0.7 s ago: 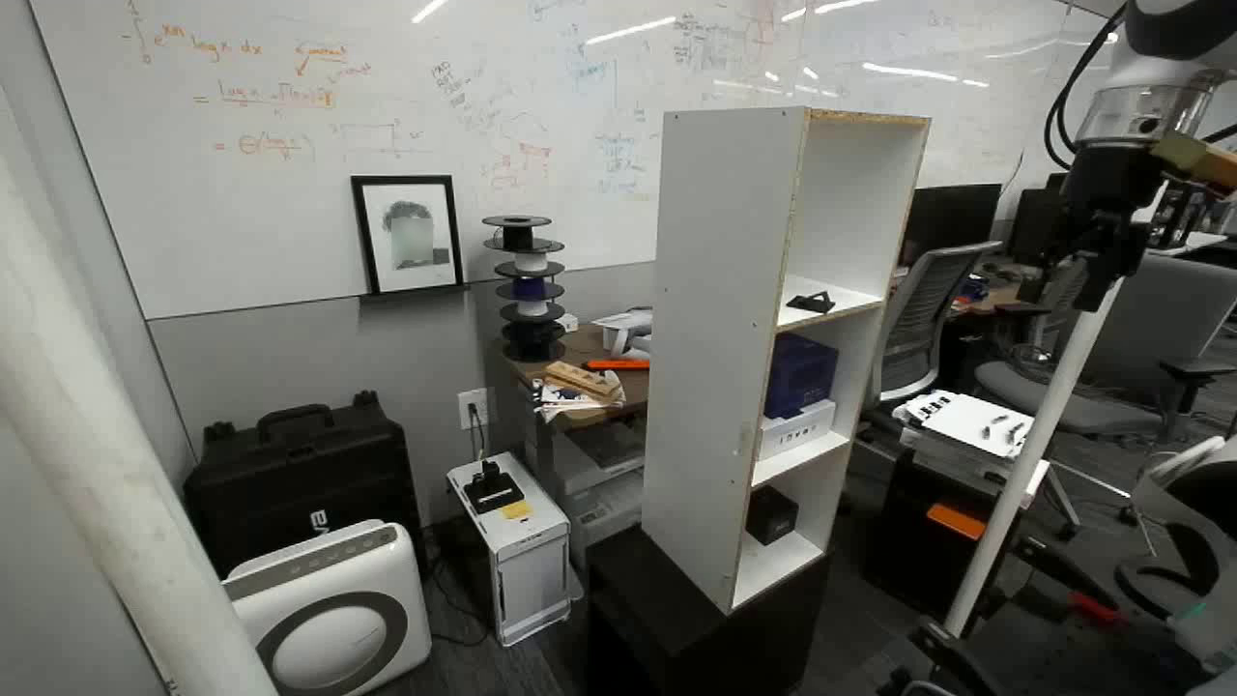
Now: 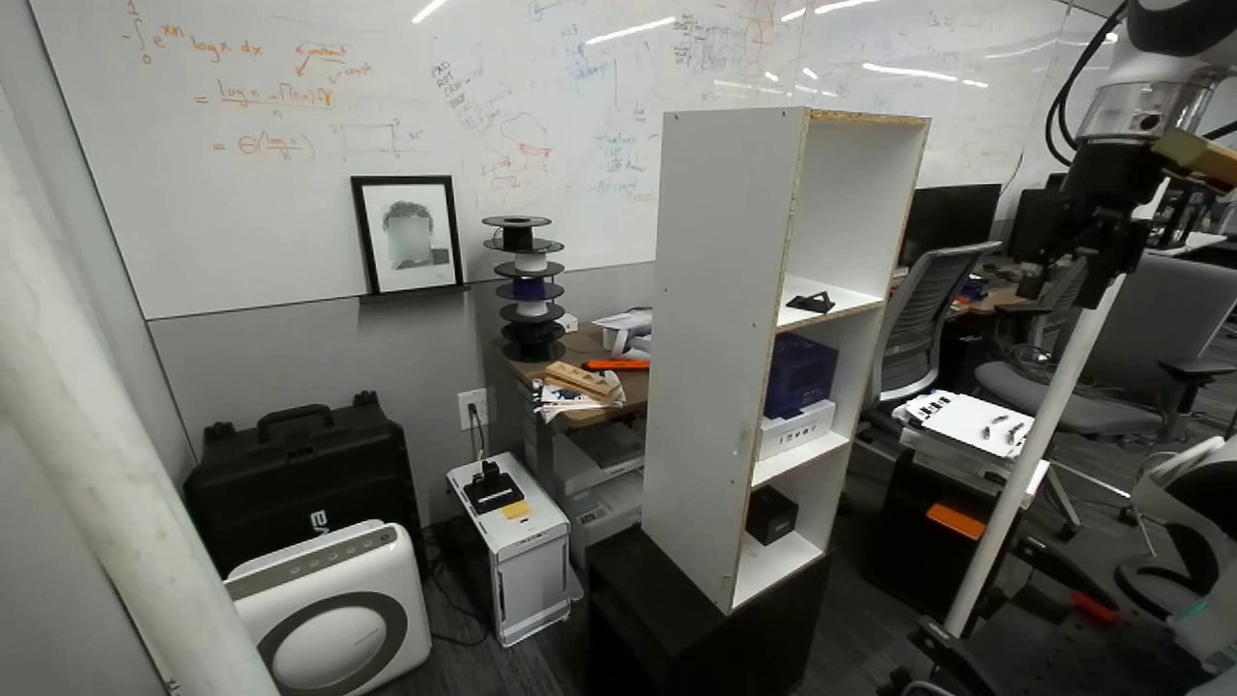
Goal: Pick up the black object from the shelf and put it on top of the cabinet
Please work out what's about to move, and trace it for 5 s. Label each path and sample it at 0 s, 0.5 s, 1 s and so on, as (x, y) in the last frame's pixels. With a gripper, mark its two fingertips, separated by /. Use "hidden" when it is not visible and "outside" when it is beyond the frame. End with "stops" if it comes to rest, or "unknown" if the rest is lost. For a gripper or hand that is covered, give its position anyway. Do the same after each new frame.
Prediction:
small black plastic bracket: (812, 302) (812, 302) (812, 302) (812, 302) (812, 302) (812, 301) (815, 297) (818, 294) (850, 275) (926, 232) (962, 183)
gripper: (1084, 307)/(1030, 301) (1055, 302)/(1024, 305) (966, 290)/(940, 301) (888, 277)/(862, 280) (864, 284)/(838, 286) (838, 297)/(812, 301) (817, 298)/(803, 301) (821, 293)/(807, 297) (841, 289)/(826, 293) (912, 276)/(896, 274) (1006, 174)/(989, 161)

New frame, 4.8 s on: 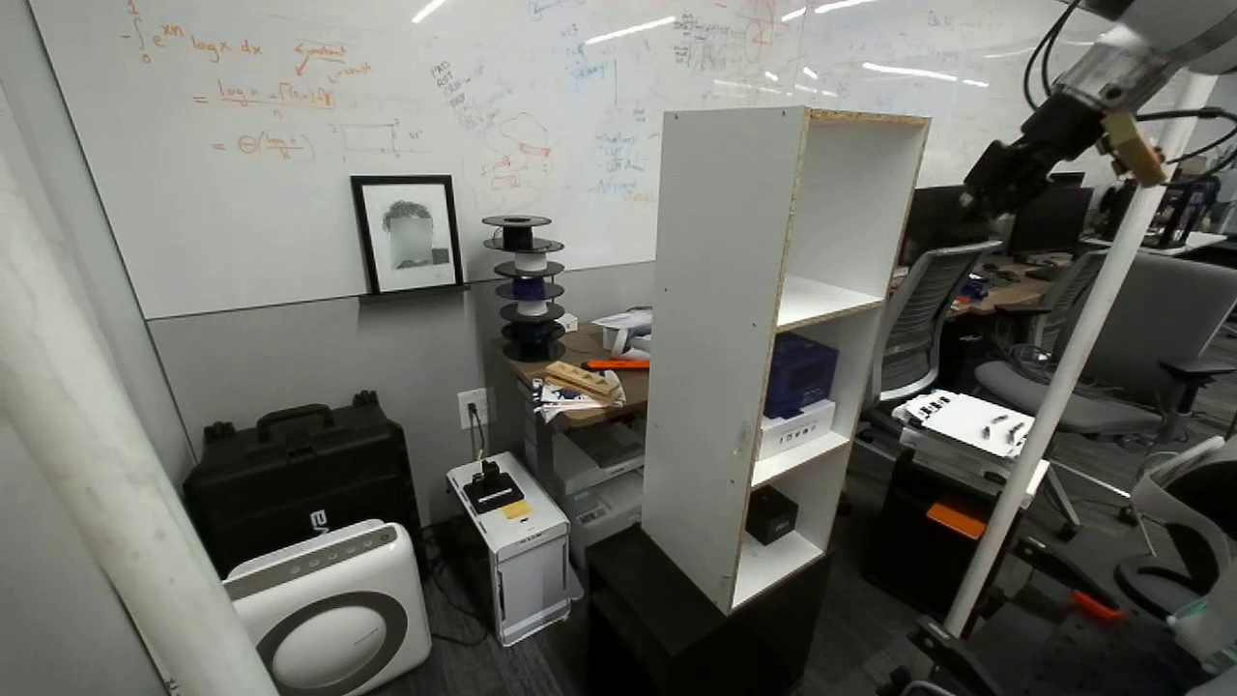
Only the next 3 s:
small black plastic bracket: (972, 207) (947, 147) (921, 86) (895, 59) (866, 95) (859, 101) (852, 106)
gripper: (970, 232)/(954, 224) (1032, 81)/(1016, 62) (959, 45)/(945, 22) (897, 80)/(883, 58) (873, 115)/(858, 96) (896, 112)/(869, 76) (1026, 107)/(994, 63)

